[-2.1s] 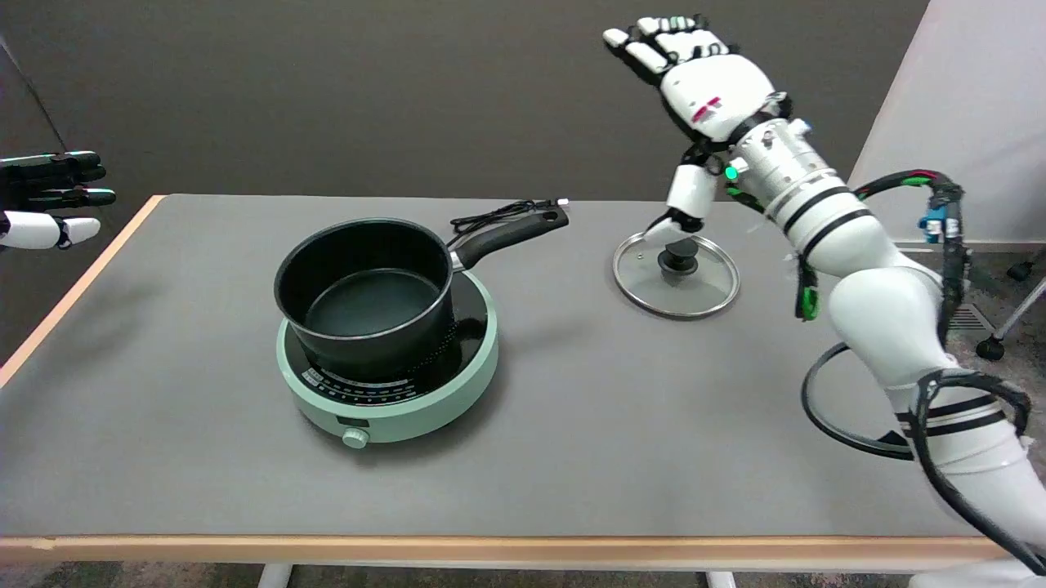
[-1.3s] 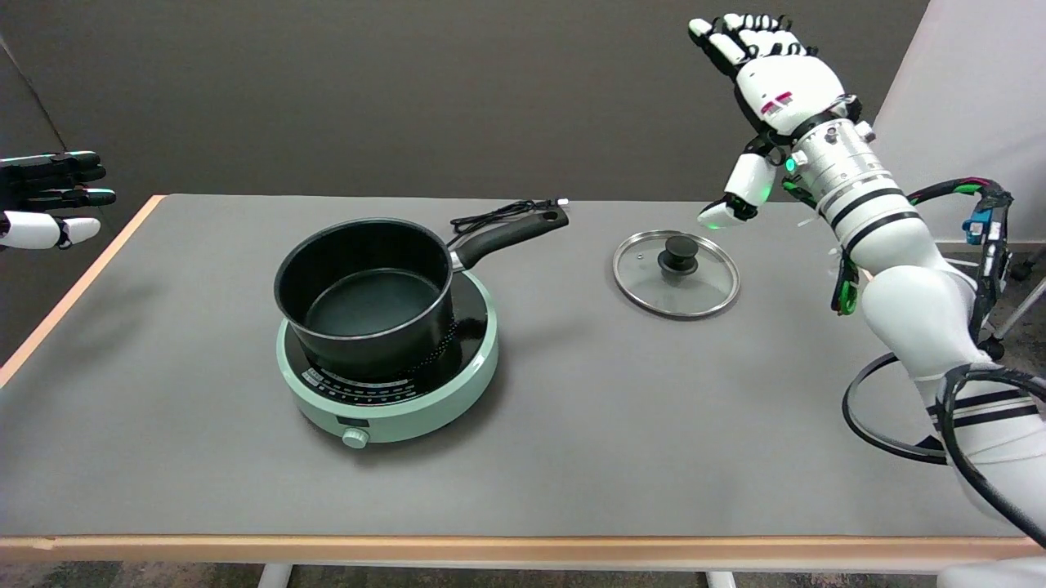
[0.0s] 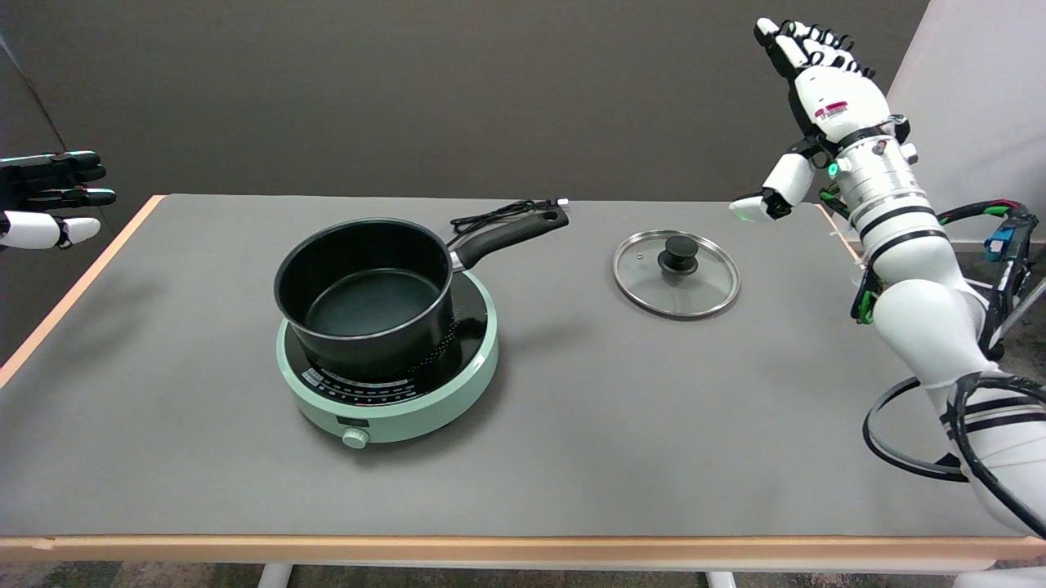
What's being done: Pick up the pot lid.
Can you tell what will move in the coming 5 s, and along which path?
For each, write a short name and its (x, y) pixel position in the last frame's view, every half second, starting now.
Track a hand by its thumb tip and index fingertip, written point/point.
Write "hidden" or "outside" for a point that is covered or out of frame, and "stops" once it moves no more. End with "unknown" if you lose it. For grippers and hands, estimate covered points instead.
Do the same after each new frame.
right robot hand: (731, 207)/(758, 25) (739, 217)/(762, 29) (739, 216)/(752, 31) (731, 211)/(744, 54) (718, 203)/(737, 92) (705, 196)/(730, 130) (712, 163)/(722, 146) (697, 172)/(700, 153) (681, 202)/(677, 171) (674, 226)/(666, 187) (668, 245)/(659, 196)

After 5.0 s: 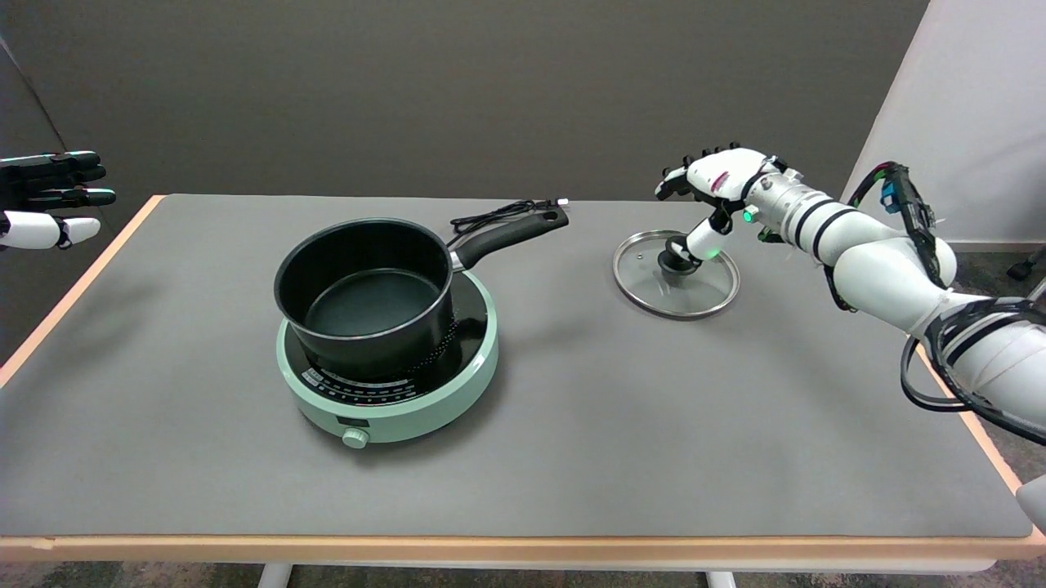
right robot hand: (668, 245)/(659, 196) (670, 256)/(660, 209) (675, 265)/(664, 220) (674, 266)/(664, 230) (673, 267)/(665, 239) (673, 270)/(665, 245) (674, 270)/(665, 248) (677, 269)/(667, 252) (677, 268)/(669, 255) (677, 269)/(667, 256) (686, 267)/(670, 258)

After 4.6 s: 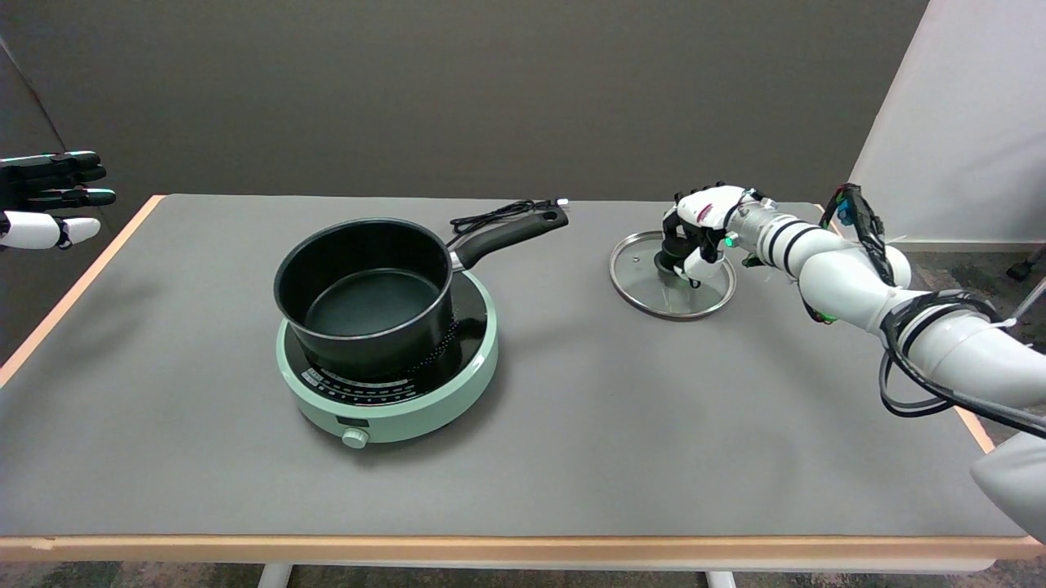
right robot hand: (677, 269)/(667, 256) (688, 266)/(670, 259) (682, 270)/(668, 251) (674, 271)/(663, 241) (673, 266)/(659, 235) (667, 261)/(647, 227) (665, 267)/(646, 234) (663, 274)/(644, 241) (663, 276)/(647, 248) (665, 277)/(653, 256) (665, 278)/(655, 260)

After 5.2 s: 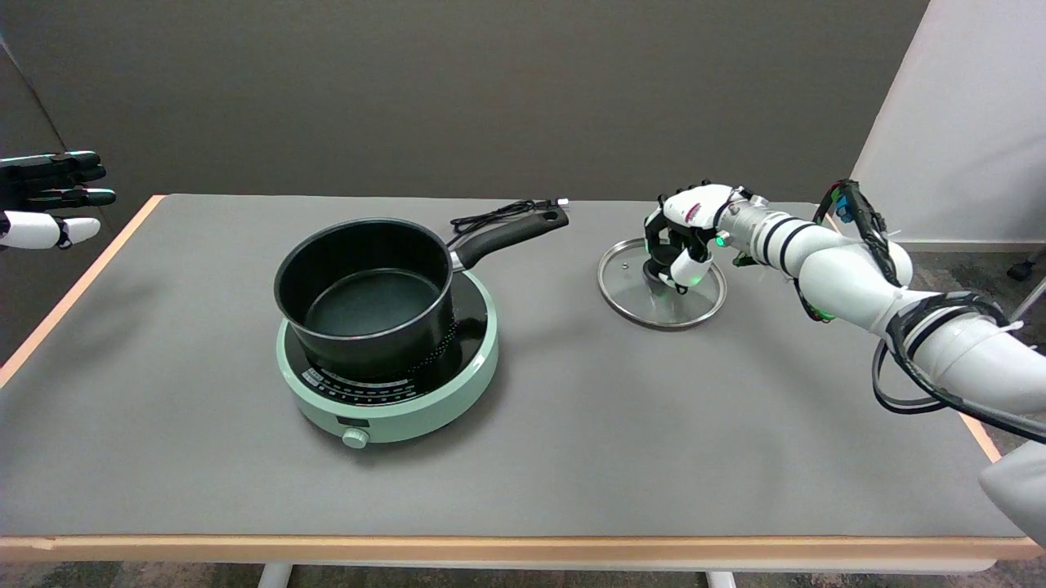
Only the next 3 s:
glass pot lid with black knob: (662, 283) (665, 281) (668, 279) (670, 276) (673, 265) (672, 251) (674, 228)
right robot hand: (665, 278)/(655, 260) (663, 278)/(657, 260) (660, 278)/(659, 261) (660, 276)/(660, 259) (666, 267)/(659, 247) (669, 252)/(658, 230) (673, 229)/(659, 205)

